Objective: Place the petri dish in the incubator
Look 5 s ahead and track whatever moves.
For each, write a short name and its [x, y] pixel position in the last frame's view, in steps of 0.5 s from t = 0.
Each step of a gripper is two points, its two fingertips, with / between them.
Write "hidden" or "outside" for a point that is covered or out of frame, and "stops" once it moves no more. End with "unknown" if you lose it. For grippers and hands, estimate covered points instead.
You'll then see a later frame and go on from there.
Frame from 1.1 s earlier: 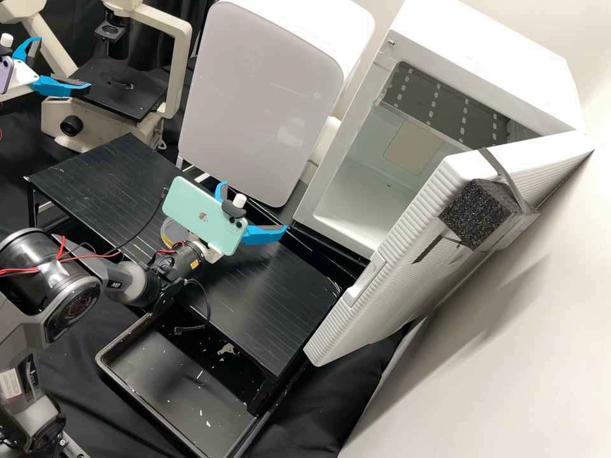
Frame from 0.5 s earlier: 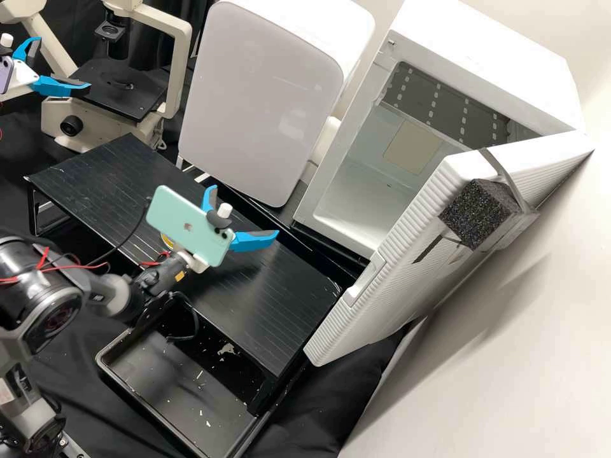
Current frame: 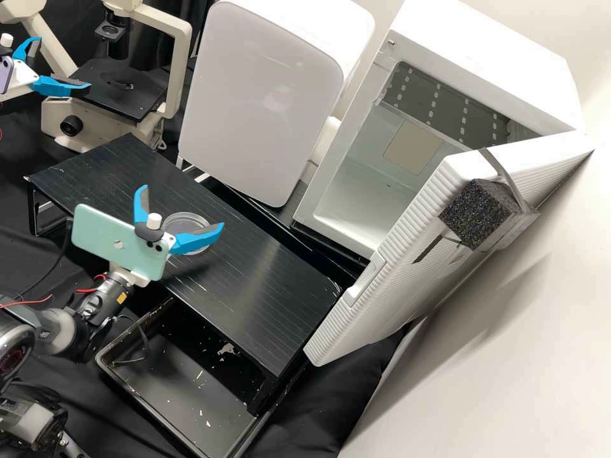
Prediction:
clear petri dish: [187, 234] [187, 234] [188, 234] [190, 234] [194, 234] [194, 234] [196, 233] [200, 234] [255, 255] [331, 263] [359, 237]
robot's right gripper: [226, 229]/[151, 190] [227, 241]/[154, 200] [227, 250]/[157, 210] [237, 258]/[172, 216] [229, 246]/[187, 219] [227, 245]/[185, 218] [226, 242]/[184, 216] [226, 241]/[183, 215] [283, 275]/[247, 238] [359, 287]/[327, 245] [385, 254]/[351, 215]

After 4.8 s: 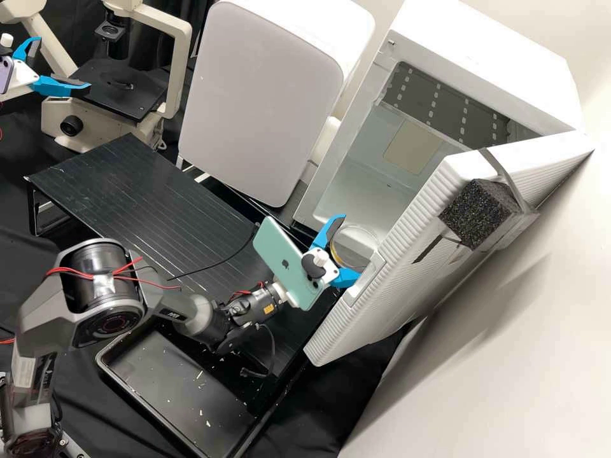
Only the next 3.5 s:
clear petri dish: [355, 247] [365, 221] [369, 222] stops
robot's right gripper: [381, 268]/[348, 226] [391, 237]/[357, 201] [402, 231]/[369, 197] [401, 236]/[369, 203] [409, 248]/[358, 197] [406, 253]/[356, 201] [394, 269]/[340, 214] [354, 292]/[301, 225]

